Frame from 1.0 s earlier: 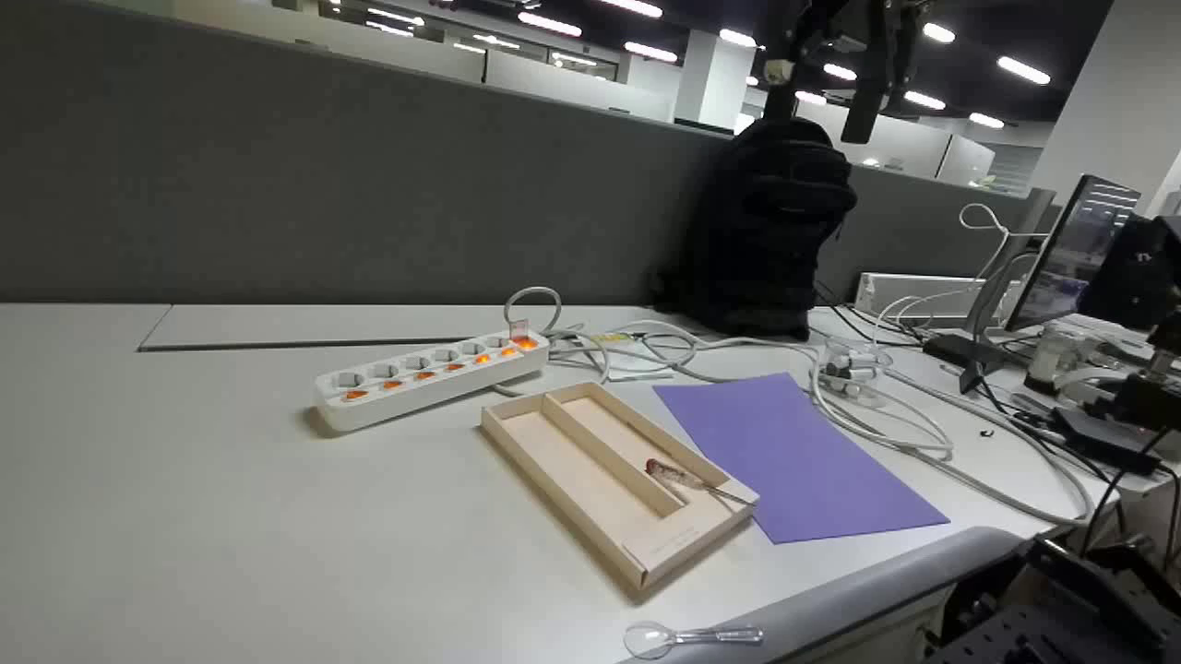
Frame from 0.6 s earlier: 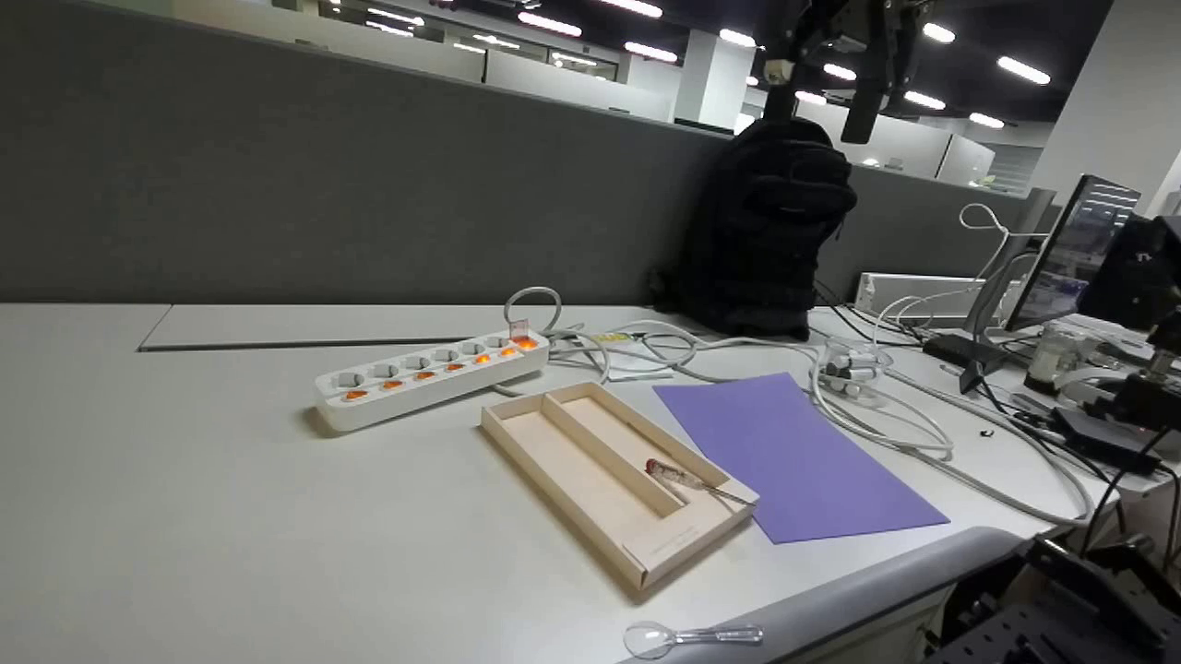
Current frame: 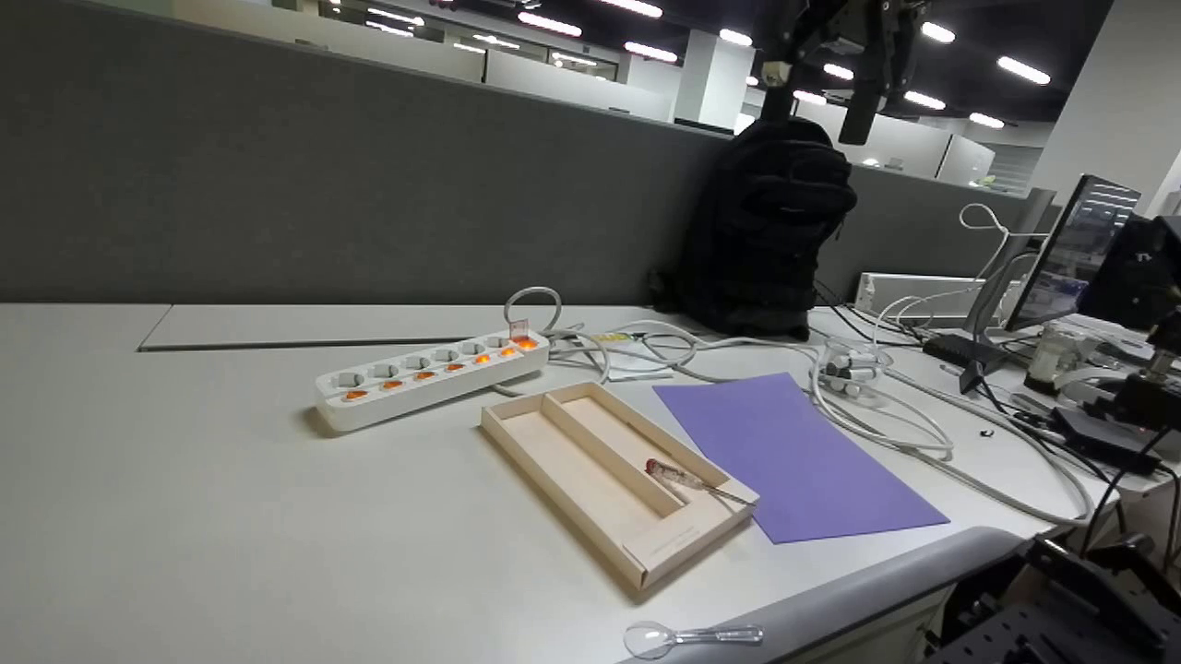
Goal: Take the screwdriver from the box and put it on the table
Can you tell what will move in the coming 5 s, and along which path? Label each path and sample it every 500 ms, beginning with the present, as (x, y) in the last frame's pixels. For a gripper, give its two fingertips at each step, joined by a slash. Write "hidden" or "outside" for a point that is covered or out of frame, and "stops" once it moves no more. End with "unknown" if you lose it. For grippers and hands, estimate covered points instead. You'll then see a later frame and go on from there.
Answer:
screwdriver with clear and red handle: (690, 481) (690, 481) (690, 481) (690, 481) (690, 481) (690, 481) (690, 481) (690, 481) (691, 465) (691, 441) (692, 417)
black robot gripper: (771, 127)/(851, 142) (721, 201)/(794, 213) (679, 314)/(749, 315) (682, 361)/(750, 356) (685, 409)/(750, 397) (690, 456)/(752, 437) (712, 491)/(770, 466) (723, 511)/(772, 487) (727, 499)/(764, 480) (730, 474)/(753, 462) (733, 448)/(742, 444)

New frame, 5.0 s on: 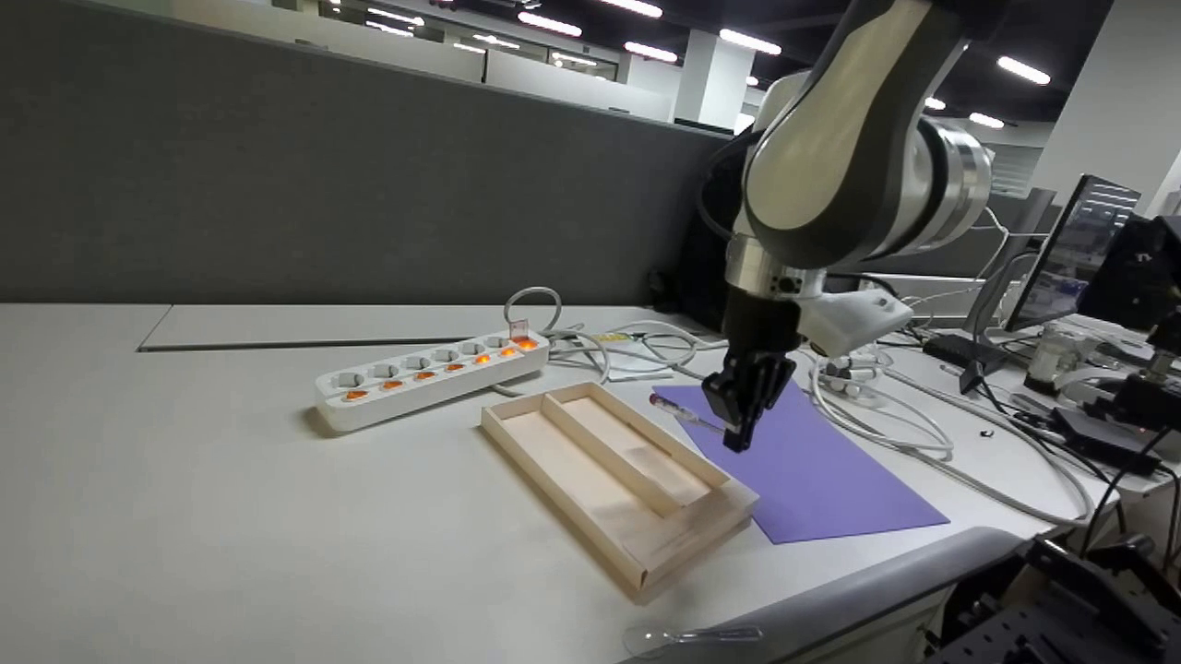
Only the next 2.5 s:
screwdriver with clear and red handle: (692, 417) (734, 364) (770, 387) (783, 425) (779, 450) (777, 467)
black robot gripper: (733, 448)/(742, 444) (765, 396)/(774, 394) (795, 421)/(804, 419) (800, 460)/(810, 459) (792, 484)/(806, 487) (786, 500)/(803, 505)

